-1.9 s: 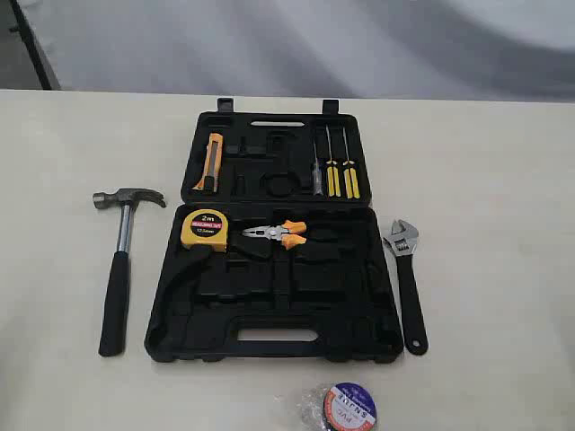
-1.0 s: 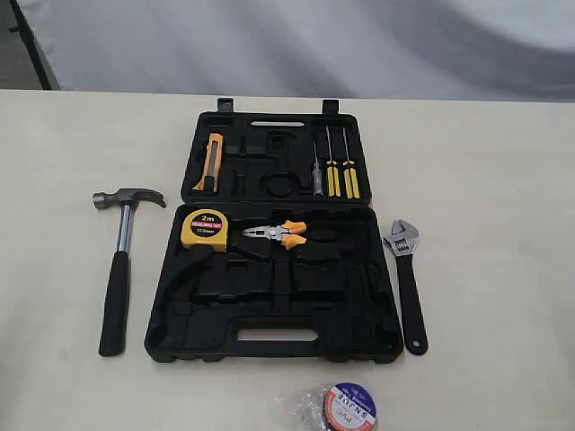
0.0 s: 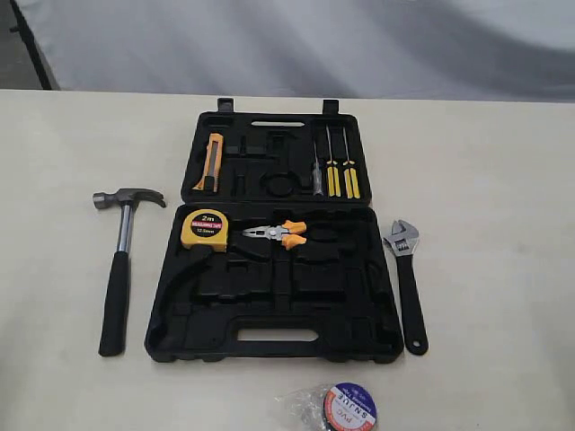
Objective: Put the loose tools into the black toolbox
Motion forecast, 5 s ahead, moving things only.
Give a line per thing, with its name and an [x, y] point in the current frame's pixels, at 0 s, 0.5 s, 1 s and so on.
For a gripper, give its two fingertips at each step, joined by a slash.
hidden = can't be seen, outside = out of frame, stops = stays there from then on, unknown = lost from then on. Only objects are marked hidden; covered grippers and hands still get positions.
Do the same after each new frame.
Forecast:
roll of PVC tape in plastic wrap: [348, 409] [348, 409] [348, 409] [333, 409] [324, 392] [319, 398] [295, 264] [269, 154] [248, 167] [243, 168] [254, 142]
robot's right gripper: outside [436, 292]/[436, 292] outside/[392, 406] outside/[364, 407] [312, 419]/[355, 395] [306, 427]/[351, 400] [272, 284]/[319, 259] [269, 174]/[307, 166] [283, 168]/[285, 168] [223, 177]/[272, 164] [230, 177]/[263, 165]

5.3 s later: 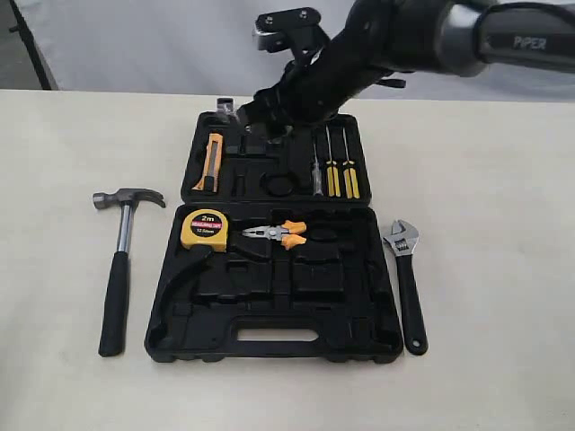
roll of PVC tape in plastic wrap: [262, 122] [286, 187] [283, 183] stops
robot's right gripper: [256, 133]/[290, 123] [276, 193]/[308, 182] [267, 190]/[299, 179] [257, 185]/[302, 170] [264, 157]/[291, 148] [281, 188]/[281, 188] [279, 176]/[279, 176] [360, 127]/[360, 127] [430, 211]/[430, 211] [398, 242]/[440, 235] [392, 261]/[432, 255]

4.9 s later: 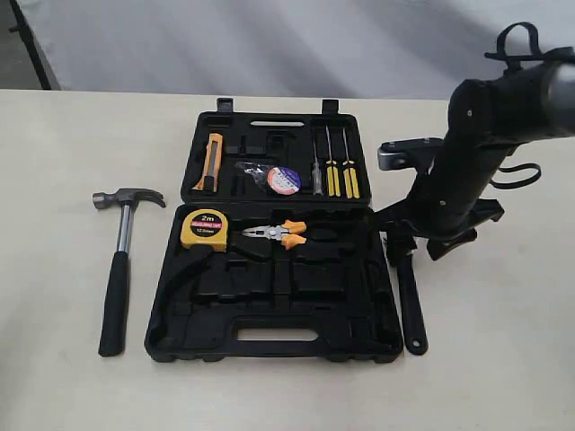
adjustable wrench with black handle: [407, 286] [426, 283] [467, 282] [468, 279] [468, 279] [470, 280] [470, 285] [433, 284] [346, 277] [304, 282] [297, 272]
robot's right gripper: [393, 259]/[434, 252] [411, 262]/[430, 257] [441, 260]/[456, 252] [448, 237]/[449, 237] [412, 236]/[477, 229] [434, 231]/[473, 234] [435, 236]/[467, 237] [403, 221]/[433, 219] [272, 245]/[299, 229] [231, 265]/[251, 241] [229, 266]/[248, 241]

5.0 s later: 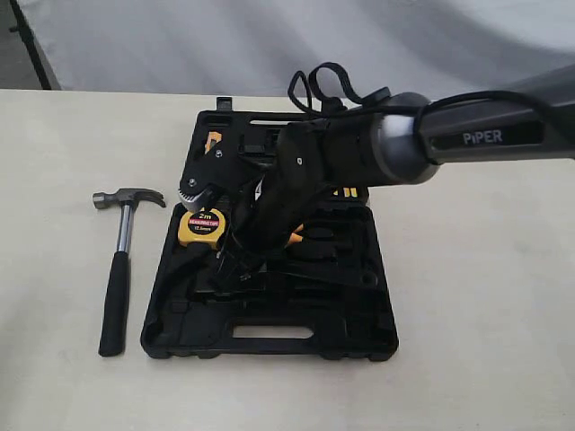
adjustable wrench with black handle: [297, 272] [292, 271] [288, 268] [286, 267] [286, 267] [286, 267] [286, 267] [286, 267] [287, 261] stops
robot's right gripper: [229, 266]/[248, 241] [224, 262]/[244, 239] [221, 264]/[240, 240] [216, 261]/[246, 218] [252, 231]/[252, 230] [283, 257]/[283, 256] [283, 235]/[283, 234] [288, 271]/[289, 271] [293, 264]/[293, 263] [293, 260]/[294, 260] [278, 212]/[279, 212]

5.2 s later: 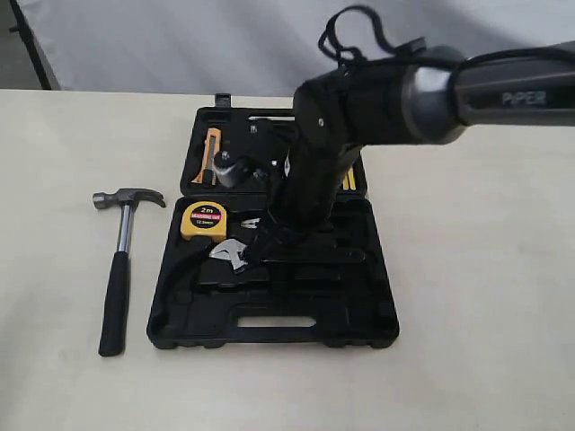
claw hammer with black grip: [120, 268] [120, 268] [120, 268] [120, 268] [112, 301] [119, 338] [140, 353] [162, 369] [208, 347] [246, 332] [226, 377]
robot's right gripper: [285, 240]/[285, 239] [291, 257]/[291, 257] [207, 223]/[214, 219] [82, 264]/[128, 238] [100, 292]/[122, 278] [113, 377]/[133, 361] [138, 410]/[175, 372] [85, 363]/[130, 315] [129, 330]/[144, 313] [233, 228]/[233, 228] [221, 258]/[221, 257]

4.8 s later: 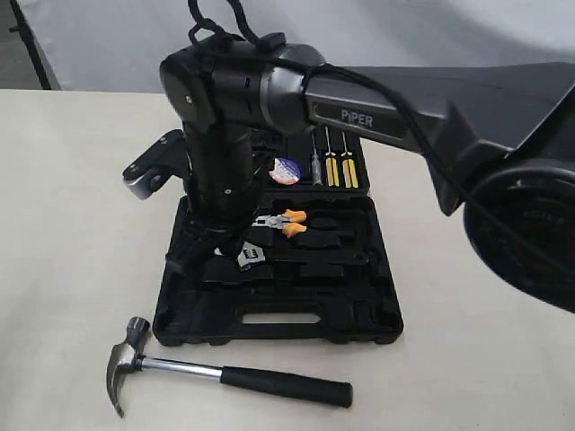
claw hammer with black grip: [226, 375] [226, 379] [226, 379] [226, 379] [222, 385] [222, 362] [245, 314] [273, 305] [273, 305] [276, 304] [281, 304]
robot's right gripper: [232, 253]/[232, 252] [157, 290]/[157, 290] [115, 405]/[149, 345] [132, 414]/[157, 355] [143, 394]/[150, 376] [114, 358]/[124, 339] [189, 256]/[200, 244] [201, 273]/[225, 250] [193, 280]/[233, 243] [197, 295]/[234, 261] [218, 274]/[227, 265]

